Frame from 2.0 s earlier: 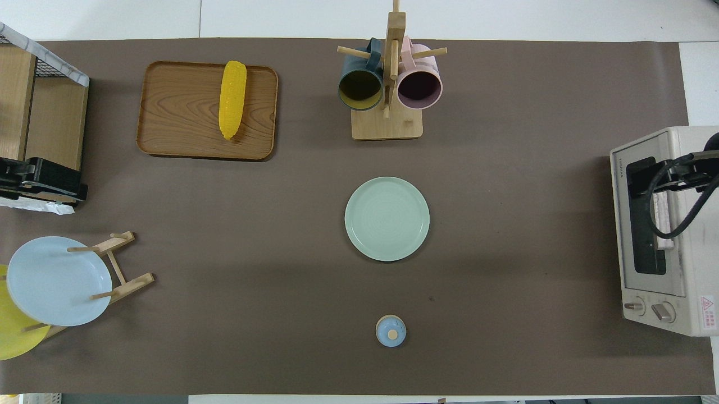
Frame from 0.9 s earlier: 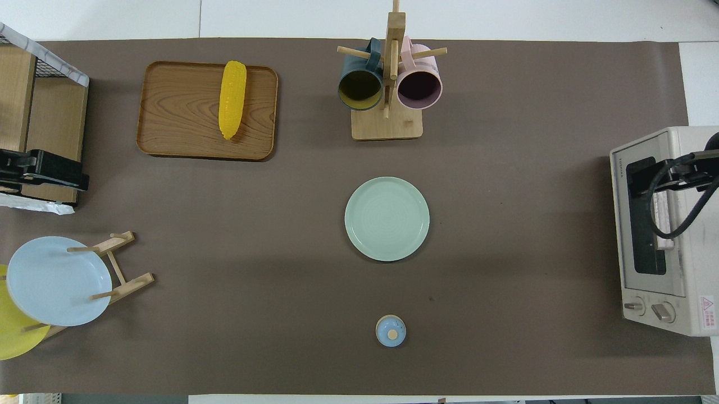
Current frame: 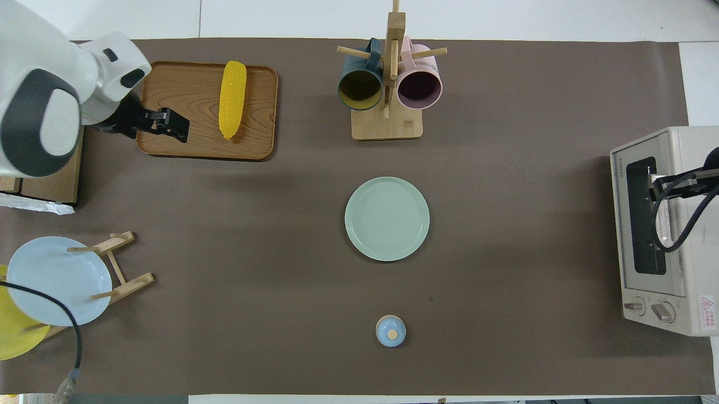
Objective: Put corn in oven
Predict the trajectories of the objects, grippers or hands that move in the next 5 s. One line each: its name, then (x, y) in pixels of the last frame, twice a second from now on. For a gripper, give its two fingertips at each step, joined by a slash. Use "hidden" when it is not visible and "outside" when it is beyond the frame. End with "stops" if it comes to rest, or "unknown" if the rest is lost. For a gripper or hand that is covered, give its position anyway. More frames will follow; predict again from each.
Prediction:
yellow corn cob: (233, 100) (233, 100) (233, 100) (233, 98) (277, 155) (357, 209) (386, 227) (384, 226) (377, 223) stops
oven door with glass window: (648, 214) (648, 214) (648, 214) (648, 214) (630, 214) (609, 216) (592, 218) (587, 219) stops
robot's left gripper: (212, 120)/(170, 117) (239, 102)/(201, 98) (249, 105)/(215, 101) (241, 103)/(221, 101) (302, 171)/(279, 170) (400, 232)/(378, 232) (398, 229)/(377, 229) (387, 212)/(346, 215) (276, 160)/(228, 170) (122, 157)/(67, 166) (100, 175)/(40, 183)
robot's right gripper: (656, 192)/(655, 192) (649, 196)/(648, 196) (663, 203)/(663, 203) (662, 203)/(662, 203) (617, 204)/(617, 204) (567, 203)/(567, 203) (549, 204)/(548, 204) (537, 207)/(536, 207) (526, 202)/(519, 203) (436, 194)/(416, 194) (357, 215)/(339, 213)

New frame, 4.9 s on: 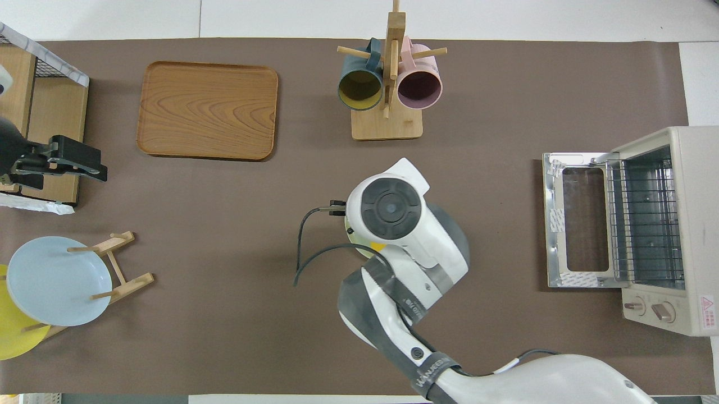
yellow corn cob: (377, 223) hidden hidden (448, 194) hidden hidden (667, 209) hidden hidden hidden hidden
light green plate: (386, 220) (386, 220) (390, 219) (442, 196) hidden hidden hidden hidden hidden hidden (658, 217)
robot's left gripper: (98, 174)/(37, 182) (111, 172)/(53, 180) (107, 174)/(47, 181) (103, 174)/(40, 179) (101, 176)/(38, 181) (103, 181)/(40, 186) (110, 180)/(48, 185) (112, 180)/(52, 186) (114, 180)/(54, 186) (107, 179)/(47, 186) (107, 179)/(47, 186)
robot's right gripper: (364, 214)/(344, 212) (355, 218)/(337, 217) (351, 220)/(348, 220) (390, 194)/(389, 194) (499, 183)/(497, 183) (576, 195)/(575, 195) (606, 204)/(604, 204) (603, 214)/(601, 214) (608, 213)/(588, 215) (568, 205)/(560, 206) (534, 214)/(534, 214)

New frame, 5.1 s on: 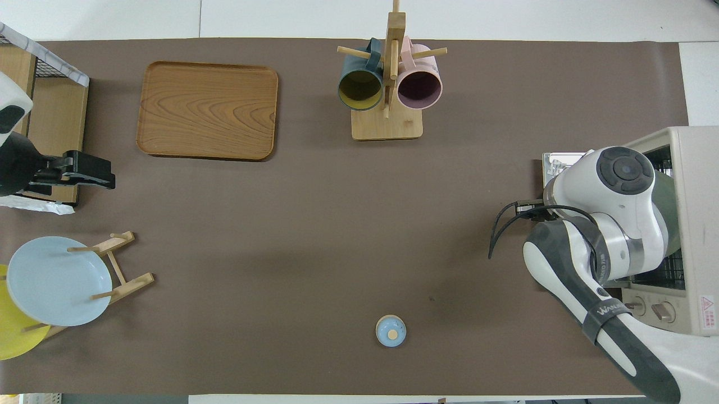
oven door with glass window: (583, 220) (583, 220) (592, 218) (632, 215) (648, 214) stops
robot's right gripper: (534, 215)/(533, 215) (538, 217)/(537, 217) (549, 217)/(549, 217) (634, 210)/(634, 210) (664, 213)/(663, 213) (690, 206)/(655, 210) (697, 200)/(636, 208) (684, 201)/(624, 209) (683, 201)/(623, 208) (689, 201)/(629, 207) (693, 198)/(633, 203)

